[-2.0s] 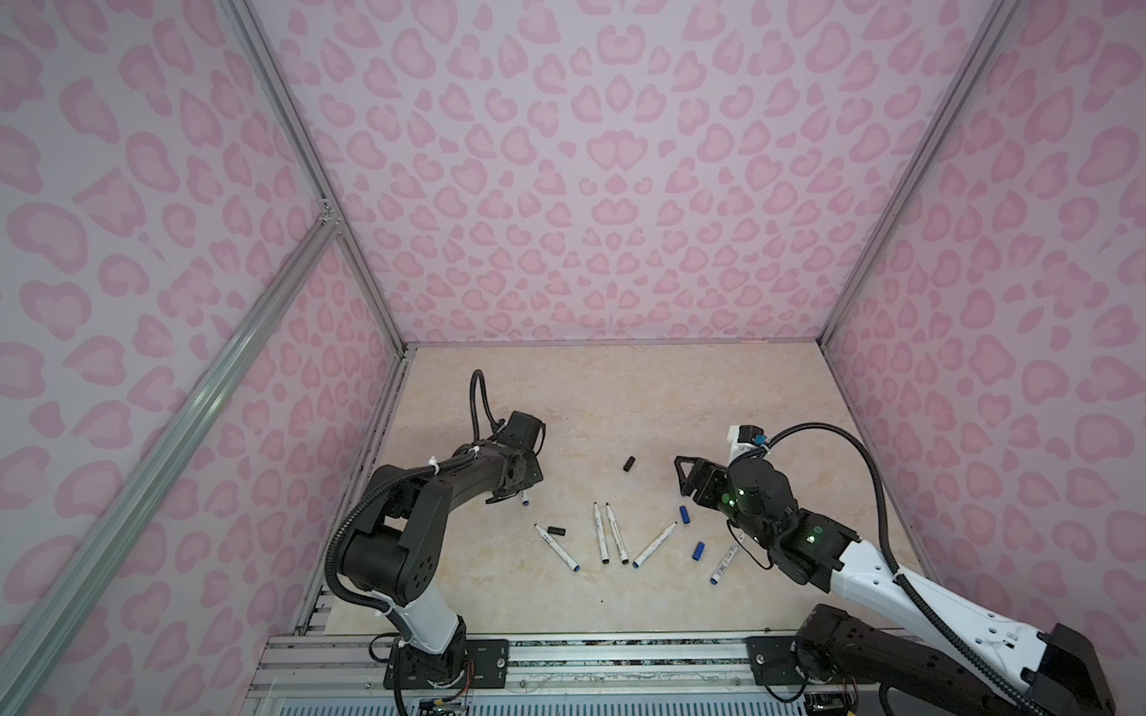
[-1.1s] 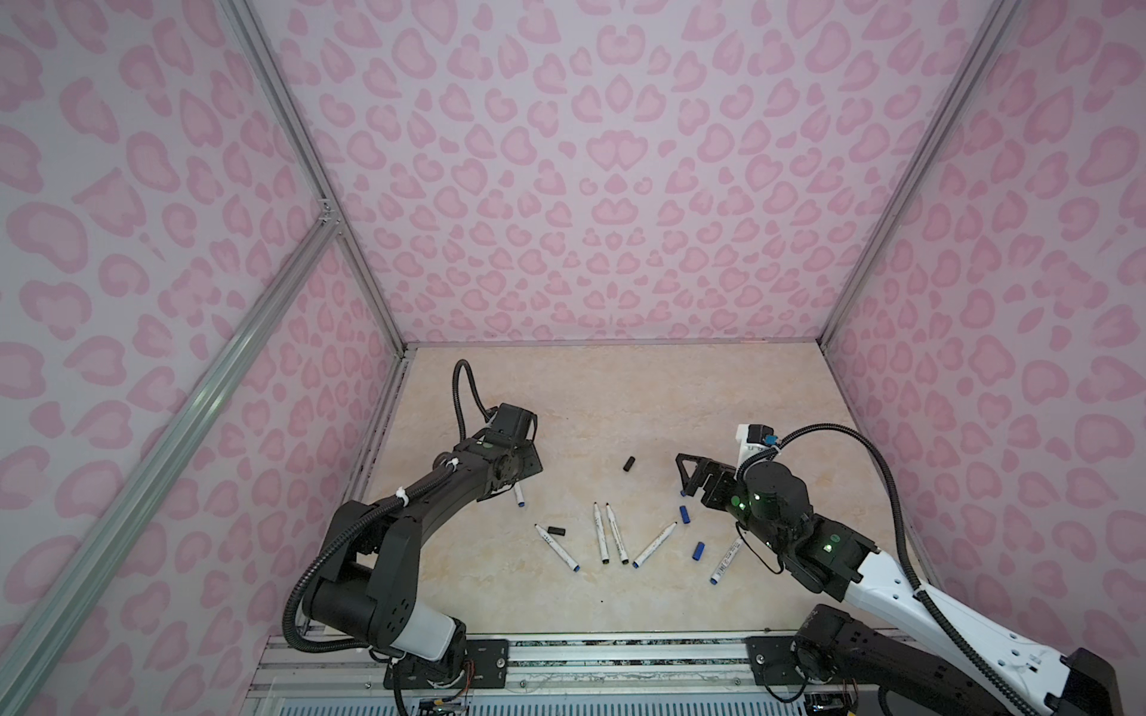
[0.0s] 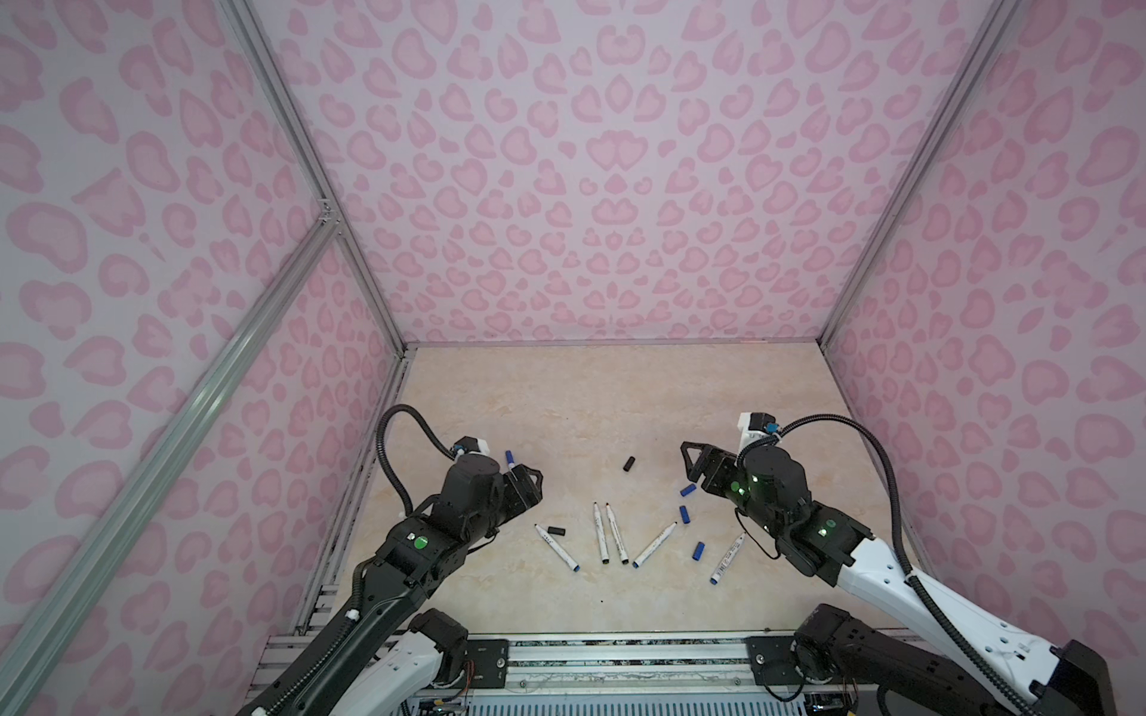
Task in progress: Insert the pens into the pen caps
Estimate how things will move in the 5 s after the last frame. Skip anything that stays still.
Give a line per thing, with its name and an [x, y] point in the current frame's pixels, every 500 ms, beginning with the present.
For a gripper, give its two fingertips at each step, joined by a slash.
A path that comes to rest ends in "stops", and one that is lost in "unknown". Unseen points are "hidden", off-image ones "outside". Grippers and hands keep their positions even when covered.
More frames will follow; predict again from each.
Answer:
white pen with blue end: [557, 548] [557, 548] hidden hidden hidden hidden [557, 547] [556, 529] [558, 512] stops
robot's left gripper: [509, 492]/[540, 474] [533, 541]/[561, 523] [551, 555]/[574, 538] [553, 551]/[573, 538] [553, 551]/[567, 541] [550, 549]/[562, 541] [558, 548]/[563, 545] [554, 518]/[559, 515] [565, 502]/[571, 501] stops
robot's right gripper: [684, 445]/[714, 457] [654, 454]/[686, 461] [684, 454]/[712, 463] [689, 453]/[717, 463] [691, 454]/[720, 464] [694, 454]/[723, 465] [698, 454]/[727, 465] [711, 463]/[735, 475] [701, 471]/[718, 481] [680, 479]/[701, 487] [680, 487]/[696, 491]

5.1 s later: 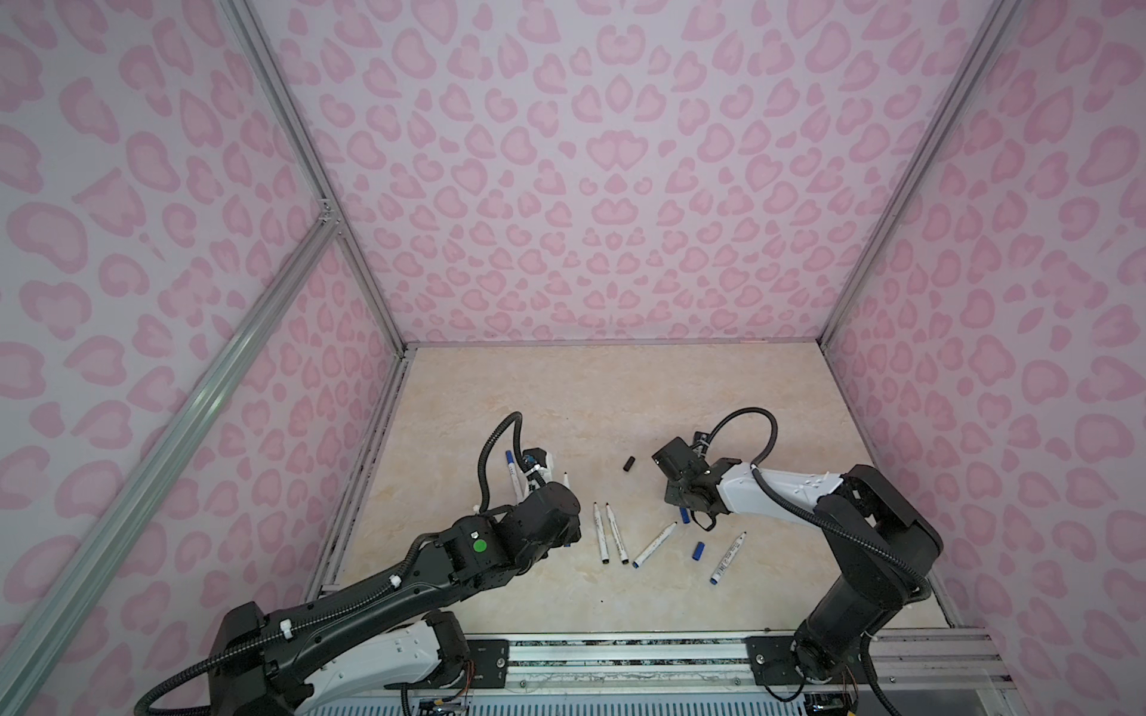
white pen with blue end: [559, 508] [559, 508] [559, 508] [559, 508] [559, 508] [560, 507] [571, 495] [581, 484] [589, 478] [583, 485] [577, 490]
robot's left gripper: [566, 503]/[571, 502] [565, 503]/[570, 502] [565, 503]/[570, 502] [564, 502]/[570, 502] [564, 502]/[570, 502] [564, 502]/[570, 502] [577, 486]/[582, 486] [580, 477]/[586, 477] [589, 472]/[595, 472] [589, 465]/[594, 466] [580, 484]/[586, 484]
robot's right gripper: [682, 489]/[694, 491] [683, 487]/[693, 488] [683, 488]/[687, 488] [675, 493]/[700, 493] [689, 497]/[707, 497] [699, 496]/[716, 497] [706, 495]/[724, 498] [714, 491]/[733, 495] [724, 482]/[751, 490] [734, 469]/[765, 482] [699, 469]/[722, 482]

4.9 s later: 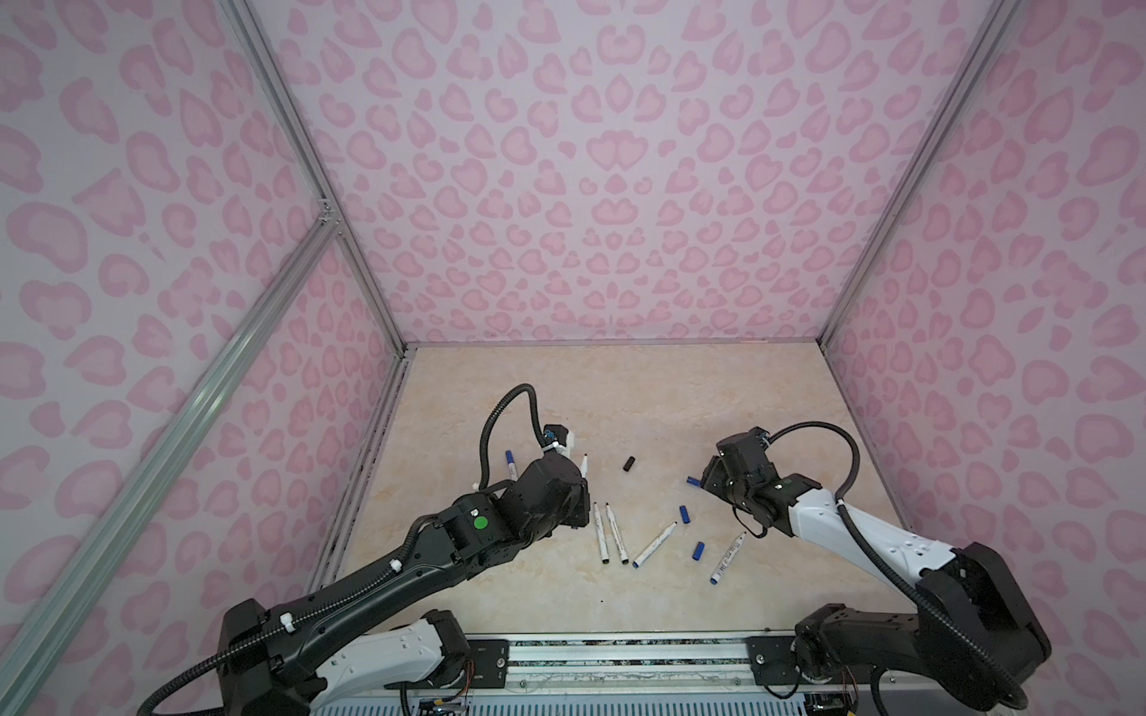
robot's right gripper: [706, 472]/[733, 486] [689, 472]/[708, 486] [682, 472]/[701, 489] [679, 470]/[695, 485] [687, 468]/[703, 481] [673, 458]/[691, 469] [671, 464]/[689, 472] [672, 457]/[683, 461] stops

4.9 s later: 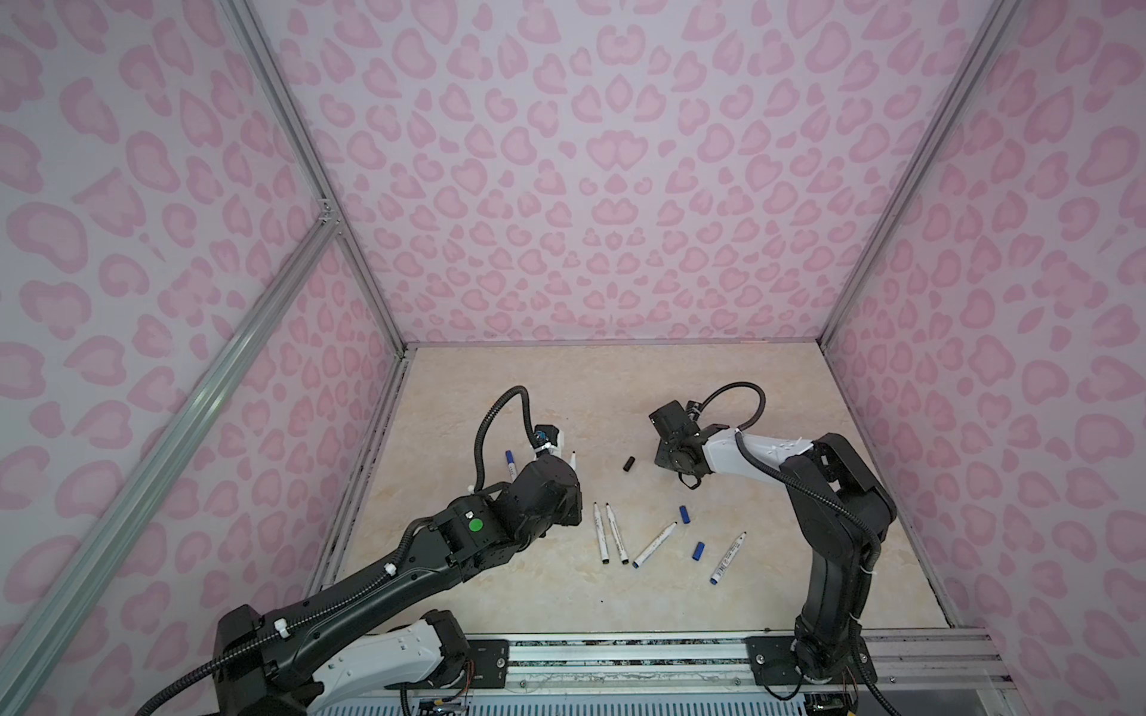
white pen with blue end: [569, 490] [589, 489] [625, 496] [637, 504] [652, 509] [656, 511] [659, 508] [661, 499] stops
blue pen cap: hidden hidden hidden hidden [719, 438] [714, 437] [700, 440] [688, 449] [677, 449] [670, 458] [670, 461]
robot's left gripper: [570, 481]/[575, 482] [592, 484]/[597, 485] [633, 489]/[639, 491] [640, 501]/[645, 503] [657, 506]/[661, 508] [660, 507]/[664, 510] [664, 504]/[669, 507] [664, 495]/[669, 497] stops
robot's right gripper: [674, 459]/[679, 460] [681, 467]/[685, 468] [709, 453]/[713, 455] [713, 443]/[716, 445] [719, 427]/[722, 430] [713, 425]/[716, 427] [694, 429]/[697, 431] [688, 437]/[690, 439] [677, 437]/[679, 438] [669, 445]/[671, 447] [671, 449]/[673, 451]

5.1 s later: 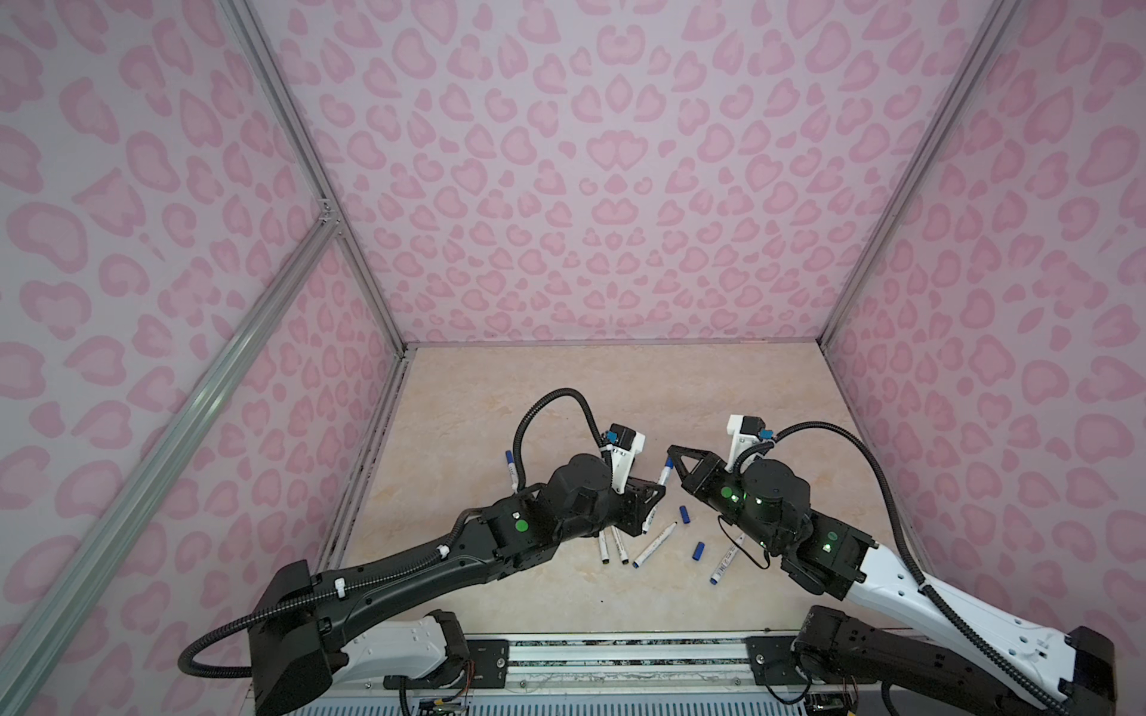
white pen with blue end: [657, 496] [654, 494] [655, 494] [653, 489] [649, 486] [644, 487] [637, 487] [622, 468] [588, 458] [538, 466] [532, 482]
blue pen cap: [670, 462] [666, 460] [670, 460] [667, 456] [660, 455] [653, 456] [646, 455] [625, 436] [611, 422] hidden hidden
robot's left gripper: [659, 487]/[664, 489] [657, 484]/[661, 486] [659, 484]/[663, 486] [657, 476]/[661, 478] [650, 474]/[656, 476] [649, 474]/[654, 475] [639, 473]/[644, 474] [624, 458]/[629, 459] [602, 449]/[608, 449] [535, 460]/[540, 459] [529, 477]/[534, 476]
robot's right gripper: [670, 450]/[672, 451] [666, 450]/[669, 451] [675, 451]/[677, 453] [668, 444]/[670, 446] [660, 445]/[663, 446] [657, 444]/[659, 446] [648, 446]/[650, 448] [633, 454]/[636, 456] [669, 443]/[685, 455] [673, 451]/[695, 463] [675, 458]/[698, 468]

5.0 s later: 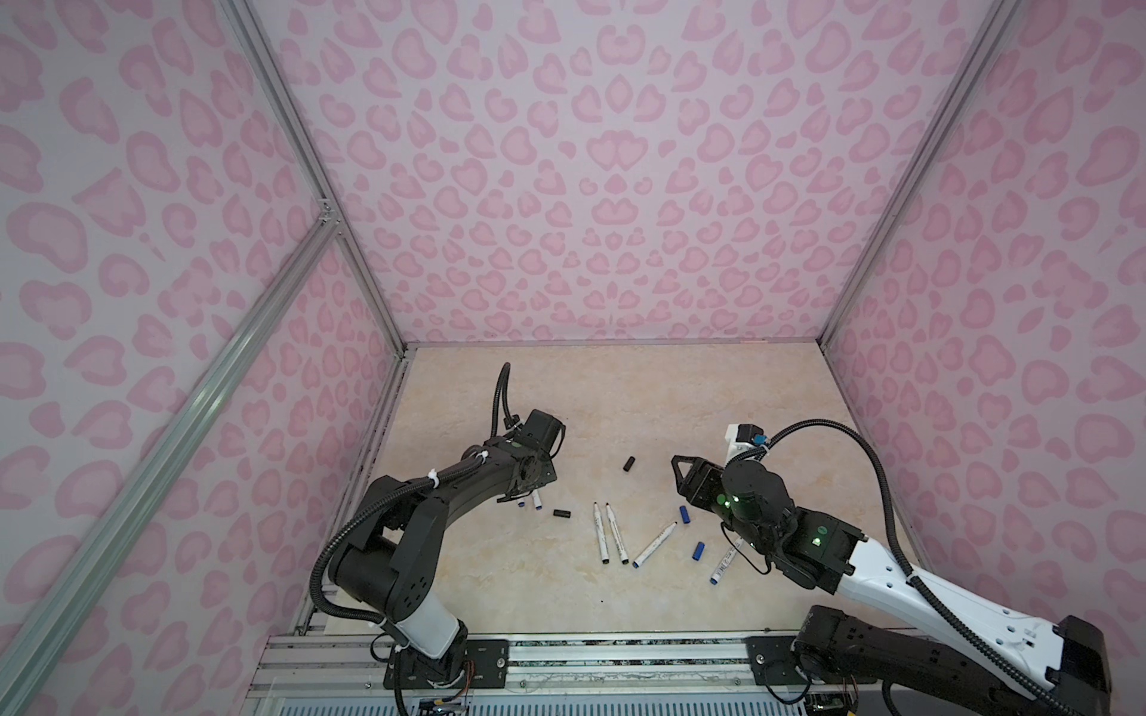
robot's left gripper: [529, 477]/[534, 475] [529, 478]/[534, 477] [527, 479]/[545, 474] [532, 456]/[556, 449] [561, 488]/[586, 484] [587, 516]/[607, 512] [623, 521]/[643, 520] [649, 525]/[670, 530] [651, 537]/[671, 544] stops
robot's right gripper: [674, 458]/[698, 468] [676, 458]/[698, 468] [679, 459]/[703, 469] [685, 459]/[709, 470] [692, 461]/[712, 471] [696, 464]/[718, 473] [699, 460]/[718, 469] [726, 465]/[744, 475] stops

